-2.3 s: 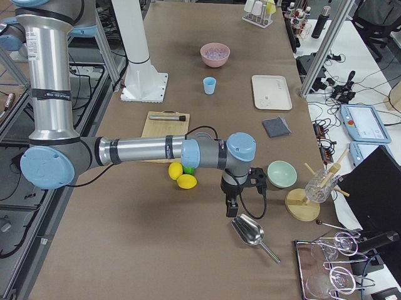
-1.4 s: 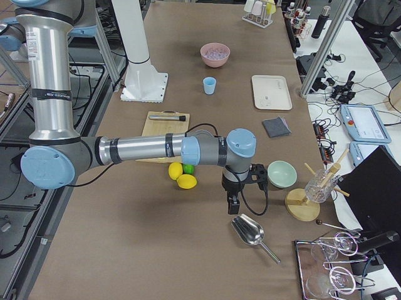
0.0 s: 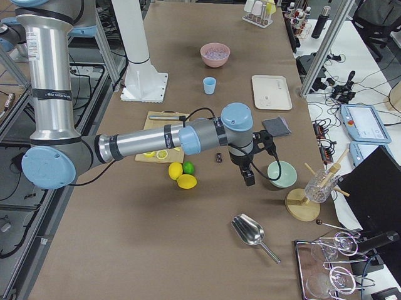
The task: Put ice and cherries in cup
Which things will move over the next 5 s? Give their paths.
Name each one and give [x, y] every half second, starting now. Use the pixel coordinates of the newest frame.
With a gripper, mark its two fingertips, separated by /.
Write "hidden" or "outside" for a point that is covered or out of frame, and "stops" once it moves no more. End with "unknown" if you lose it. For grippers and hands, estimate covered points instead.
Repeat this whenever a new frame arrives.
robot's left gripper: outside outside outside/[231, 1] [227, 14]/[227, 15] [217, 34]/[218, 34] [208, 45]/[210, 45] [205, 53]/[206, 57] stops
robot's right gripper: [240, 163]/[248, 183] [242, 160]/[250, 180] [245, 155]/[251, 175] [245, 149]/[250, 169] stops

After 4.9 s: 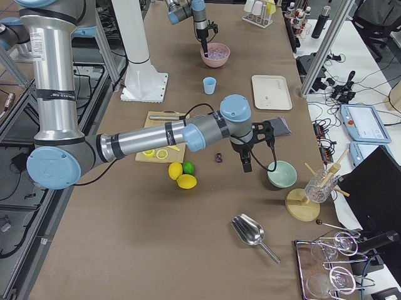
clear ice cube: [208, 56] [207, 56] [206, 56] [206, 56] [206, 56] [209, 55] [216, 54] [218, 59] [214, 69] hidden hidden
robot's left gripper: [205, 55]/[206, 59] [204, 57]/[205, 61] [203, 58]/[203, 62] [203, 60]/[203, 62] [204, 59]/[204, 61] [208, 55]/[208, 56] [214, 52]/[214, 53] [219, 61]/[220, 62] [212, 74]/[213, 75] [210, 79]/[211, 80] [209, 77]/[211, 80]

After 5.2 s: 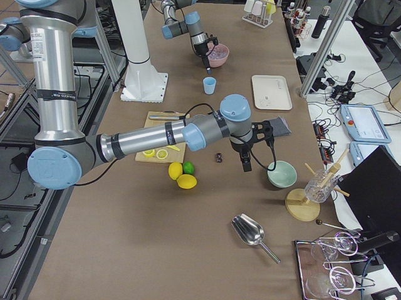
robot's left gripper: [208, 74]/[210, 77] [208, 57]/[207, 61] [213, 45]/[212, 51] [212, 48]/[212, 54] [209, 53]/[209, 58] [205, 55]/[205, 61] [206, 57]/[206, 62] stops

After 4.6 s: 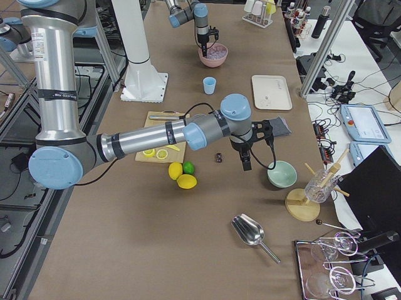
clear ice cube: [206, 56] [206, 57] [211, 54] [214, 61] [216, 71] [214, 76] hidden hidden hidden hidden hidden
robot's left gripper: [205, 60]/[205, 62] [205, 59]/[205, 60] [210, 54]/[210, 56] [215, 62]/[216, 63] [216, 71]/[217, 72] [212, 79]/[213, 80] [211, 77]/[213, 80] [210, 67]/[211, 70] [213, 50]/[212, 56] [213, 45]/[211, 52] [210, 49]/[207, 57]

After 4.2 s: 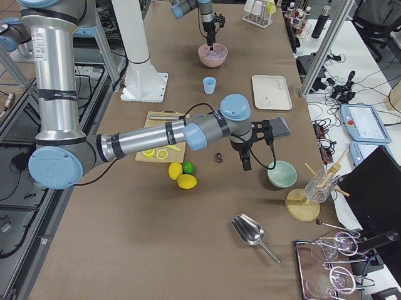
robot's left gripper: [214, 46]/[212, 53] [212, 47]/[209, 54] [210, 51]/[207, 58] [208, 55]/[205, 61] [207, 57]/[204, 62] [207, 58]/[204, 63] [207, 59]/[205, 63] [210, 58]/[208, 62] stops

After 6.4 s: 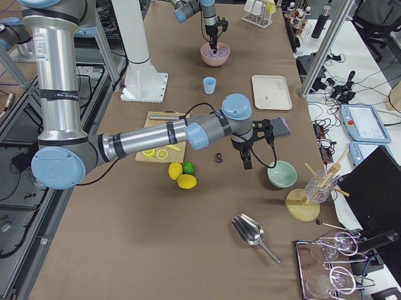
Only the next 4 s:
clear ice cube: [215, 52] [213, 64] [211, 75] [209, 77] [209, 79] hidden hidden hidden hidden
robot's left gripper: [216, 55]/[216, 57] [216, 66]/[216, 68] [211, 76]/[211, 77] [208, 78]/[208, 80] [208, 77]/[208, 80] [209, 71]/[210, 75] [217, 47]/[216, 53] [228, 13]/[224, 21] outside
robot's right gripper: [244, 148]/[248, 167] [244, 147]/[248, 166] [244, 146]/[248, 166] [244, 146]/[248, 165] [244, 145]/[248, 165] [245, 138]/[247, 157] [243, 129]/[244, 146] [237, 129]/[238, 144] [229, 131]/[230, 146]

